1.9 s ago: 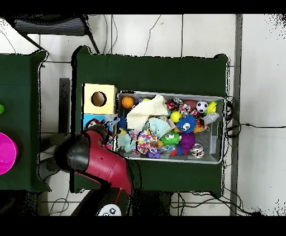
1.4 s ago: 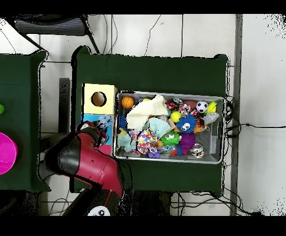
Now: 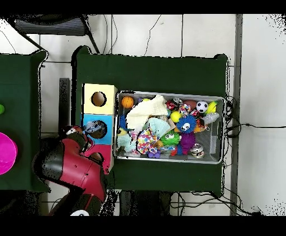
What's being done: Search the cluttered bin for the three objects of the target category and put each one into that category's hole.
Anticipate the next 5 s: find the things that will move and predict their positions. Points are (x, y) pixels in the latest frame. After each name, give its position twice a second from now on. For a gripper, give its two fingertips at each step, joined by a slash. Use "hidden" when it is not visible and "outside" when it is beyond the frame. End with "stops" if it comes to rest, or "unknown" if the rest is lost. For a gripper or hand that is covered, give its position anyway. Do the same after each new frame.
crushed clear plastic bottle: (93, 127) (95, 127) (99, 127) stops
gripper: (89, 128)/(90, 128) (93, 127)/(95, 129) (95, 125)/(102, 131) (95, 127)/(102, 133) (92, 128)/(99, 135) (86, 129)/(94, 136) (92, 127)/(99, 135) (125, 129)/(131, 137) (142, 134)/(147, 142) (154, 139)/(160, 146) (163, 148)/(168, 155)

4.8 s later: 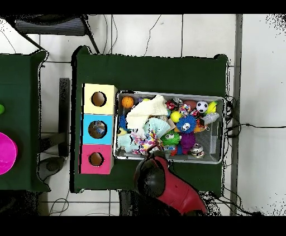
gripper: (160, 145)/(165, 152) (166, 151)/(171, 158) (168, 150)/(174, 157) (166, 148)/(172, 155) (163, 146)/(169, 152) (165, 140)/(171, 147) (170, 134)/(176, 140) (169, 135)/(175, 141) (165, 139)/(171, 145) (167, 141)/(172, 147) (168, 143)/(174, 150)

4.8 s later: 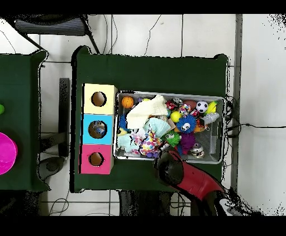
gripper: (167, 143)/(173, 149) (169, 144)/(175, 150) (172, 143)/(178, 149) (179, 139)/(184, 146) (177, 138)/(183, 145) (172, 142)/(177, 149) (168, 145)/(174, 151) (166, 147)/(171, 153) (165, 147)/(170, 153) (167, 140)/(173, 146) (166, 134)/(171, 140)

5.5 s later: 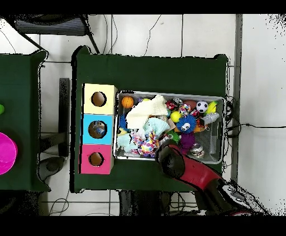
polka-dot cloth: (146, 143) (146, 143) (146, 143) (146, 143) (146, 143) (144, 144) (141, 146) (140, 147) (140, 149) stops
gripper: (166, 134)/(172, 140) (165, 139)/(171, 145) (169, 142)/(175, 148) (167, 142)/(173, 148) (163, 139)/(169, 145) (159, 139)/(165, 145) (151, 142)/(157, 148) (153, 143)/(159, 148) (155, 150)/(161, 155) (157, 150)/(164, 156) (158, 150)/(165, 156)

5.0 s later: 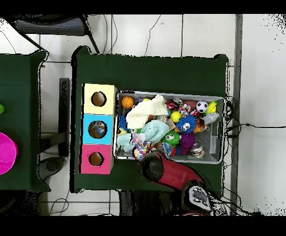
crushed clear plastic bottle: (166, 149) (170, 148) (172, 147) (172, 147) (172, 147) (171, 147) (173, 146) (174, 145) (175, 145) (175, 146) (176, 147)
gripper: (158, 150)/(165, 156) (165, 146)/(171, 152) (165, 146)/(171, 152) (164, 145)/(170, 151) (164, 145)/(169, 151) (164, 145)/(170, 151) (165, 145)/(171, 151) (169, 143)/(174, 149) (169, 143)/(175, 149) (170, 143)/(175, 149) (171, 150)/(172, 152)

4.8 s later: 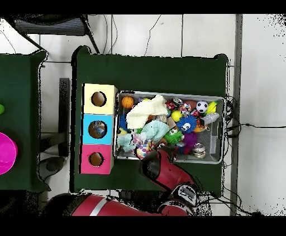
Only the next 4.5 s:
crushed clear plastic bottle: (176, 147) (176, 148) (177, 148) (178, 149) (179, 148) (175, 148) (169, 143) (161, 136) (150, 134) (136, 135)
gripper: (172, 146)/(174, 148) (171, 151)/(172, 152) (171, 152)/(173, 153) (174, 152)/(176, 154) (174, 150)/(175, 152) (167, 151)/(168, 152) (163, 146)/(164, 147) (156, 139)/(158, 141) (140, 137)/(142, 139) (126, 138)/(127, 139)

